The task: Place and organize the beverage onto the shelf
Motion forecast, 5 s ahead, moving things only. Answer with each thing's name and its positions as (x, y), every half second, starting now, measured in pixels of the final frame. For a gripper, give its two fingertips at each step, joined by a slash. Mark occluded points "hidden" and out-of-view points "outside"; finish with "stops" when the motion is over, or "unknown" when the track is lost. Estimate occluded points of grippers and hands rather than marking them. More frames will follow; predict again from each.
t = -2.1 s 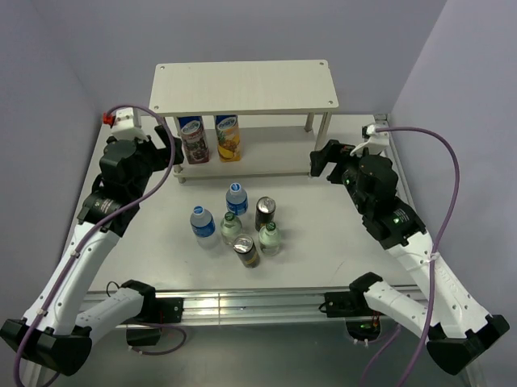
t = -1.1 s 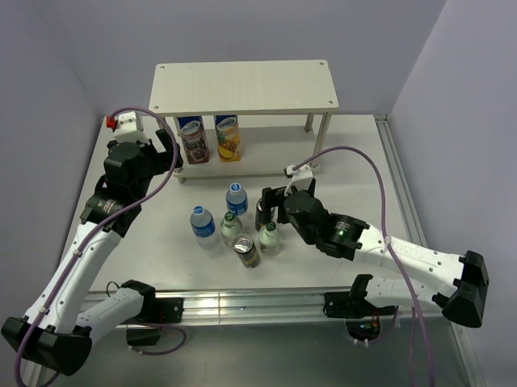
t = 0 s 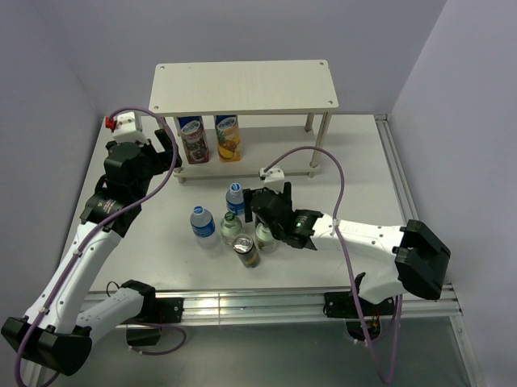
black and yellow can: hidden hidden hidden (264, 204) (269, 178) (273, 150) hidden hidden hidden hidden hidden
robot's right gripper: (248, 205)/(274, 200) (248, 203)/(274, 199) (258, 207)/(277, 205) (259, 203)/(278, 199) (264, 182)/(284, 179) (268, 137)/(287, 138) (260, 133)/(278, 134) (258, 131)/(276, 133) (253, 133)/(270, 136) (259, 139)/(276, 145) (256, 136)/(274, 141)

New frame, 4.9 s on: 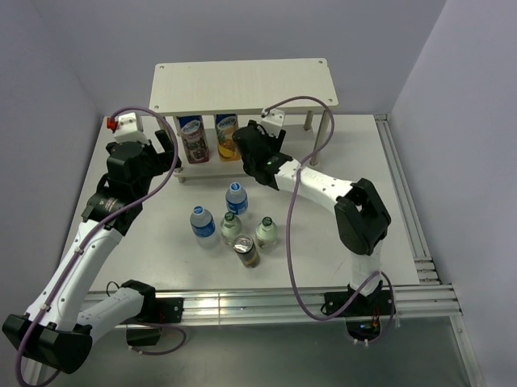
black and yellow can: (246, 251) (246, 251) (246, 251) (246, 251) (246, 251) (246, 251) (245, 251) (245, 249) (247, 245) (265, 214) (294, 177)
robot's right gripper: (257, 137)/(274, 142) (255, 145)/(273, 148) (250, 144)/(273, 148) (257, 149)/(285, 153) (257, 223)/(288, 215) (242, 283)/(268, 265) (230, 264)/(255, 249) (227, 255)/(250, 242) (233, 249)/(251, 240) (256, 208)/(278, 203) (282, 169)/(303, 170)

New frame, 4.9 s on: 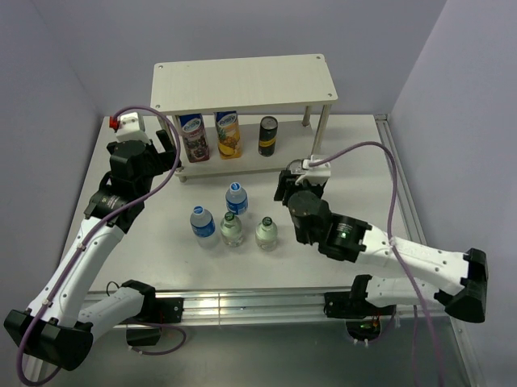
black and yellow can: (294, 177) hidden (291, 139) stops
robot's right gripper: (281, 175)/(303, 175) (278, 153)/(296, 155) (282, 138)/(299, 142) (280, 135)/(297, 139) (279, 132)/(302, 139) (284, 138)/(308, 146) (276, 149)/(304, 156) (264, 205)/(294, 204) (261, 247)/(290, 242) (256, 231)/(282, 230) (259, 228)/(280, 226)

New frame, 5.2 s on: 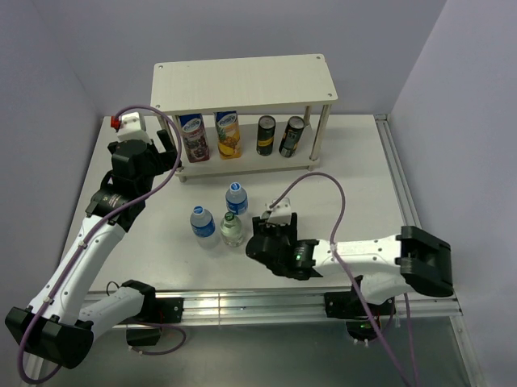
glass bottle with green cap: (271, 222) (287, 145) (307, 58) (303, 59) stops
robot's right gripper: (261, 223)/(283, 221) (269, 146)/(297, 147) (291, 51)/(320, 57) (290, 63)/(315, 66) (289, 62)/(314, 66) (284, 68)/(315, 73) (285, 81)/(318, 85) (240, 221)/(268, 205) (225, 261)/(247, 242) (215, 238)/(238, 224) (210, 233)/(234, 219)

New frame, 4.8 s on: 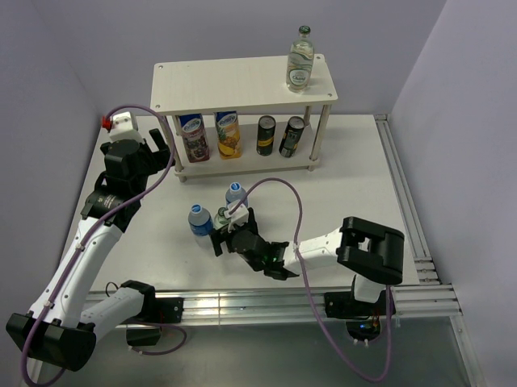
glass bottle with green cap: (226, 224) (225, 223) (229, 225) (226, 206) (244, 105) (262, 68) (269, 62) stops
robot's left gripper: (136, 155)/(167, 146) (136, 155)/(167, 146) (136, 155)/(167, 146) (136, 155)/(166, 146) (135, 155)/(165, 146) (136, 155)/(167, 146) (136, 155)/(167, 146) (136, 155)/(167, 146) (136, 155)/(166, 146) (160, 174)/(191, 171) (180, 220)/(208, 214)
robot's right gripper: (211, 234)/(235, 220) (212, 230)/(235, 218) (218, 229)/(237, 219) (209, 216)/(232, 204) (225, 104)/(254, 99) (244, 79)/(269, 75) (259, 68)/(284, 66) (255, 72)/(283, 71) (258, 90)/(287, 90) (263, 164)/(292, 161) (283, 195)/(311, 192)

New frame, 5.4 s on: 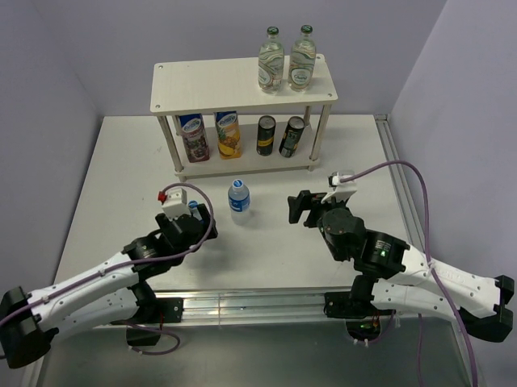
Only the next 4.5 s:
plastic bottle with blue label: (199, 222) hidden hidden hidden hidden (170, 56) stops
robot's left gripper: (186, 226)/(213, 220) (193, 218)/(208, 215) (196, 174)/(217, 172) (160, 71)/(185, 68) (160, 63)/(182, 61) (158, 63)/(188, 60) (147, 95)/(181, 90) (194, 188)/(223, 187) (230, 216)/(257, 221) (232, 208)/(259, 212)
robot's right gripper: (289, 197)/(317, 195) (289, 202)/(316, 200) (291, 201)/(319, 199) (292, 200)/(319, 199) (295, 201)/(322, 200) (294, 203)/(321, 201) (296, 204)/(323, 203) (296, 205)/(323, 204) (299, 209)/(325, 208) (300, 209)/(326, 209)

